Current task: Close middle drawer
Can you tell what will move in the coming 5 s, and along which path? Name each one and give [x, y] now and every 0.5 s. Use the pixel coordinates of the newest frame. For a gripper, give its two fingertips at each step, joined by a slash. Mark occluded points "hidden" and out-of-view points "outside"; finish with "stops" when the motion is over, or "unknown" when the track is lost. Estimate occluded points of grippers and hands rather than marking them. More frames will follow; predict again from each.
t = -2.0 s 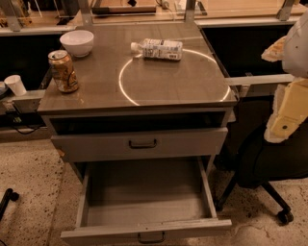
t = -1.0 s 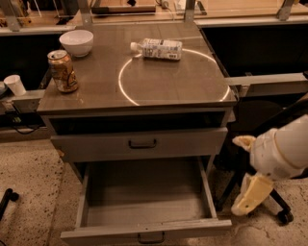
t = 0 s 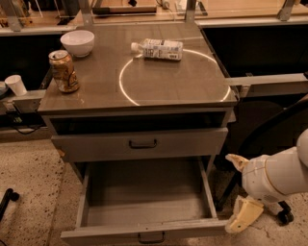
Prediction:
robot gripper: [226, 157]/[229, 231] [219, 178]/[230, 242] [214, 200]/[225, 244] [190, 234]/[205, 244] outside outside outside outside outside outside outside

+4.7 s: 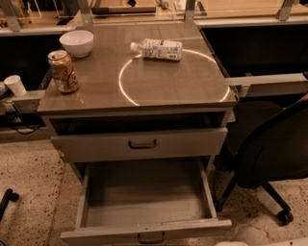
gray middle drawer with black handle: [146, 202] [146, 202] [146, 202] [146, 200] [146, 195] [145, 190] [145, 188] [145, 186] [145, 184] [145, 181] [145, 177]
robot gripper: outside outside outside [180, 237]/[185, 244] [181, 228]/[185, 244] [182, 218]/[184, 244] [184, 214]/[185, 244] [182, 213]/[184, 242] [183, 210]/[185, 229] [185, 207]/[185, 217] [184, 202]/[183, 213]

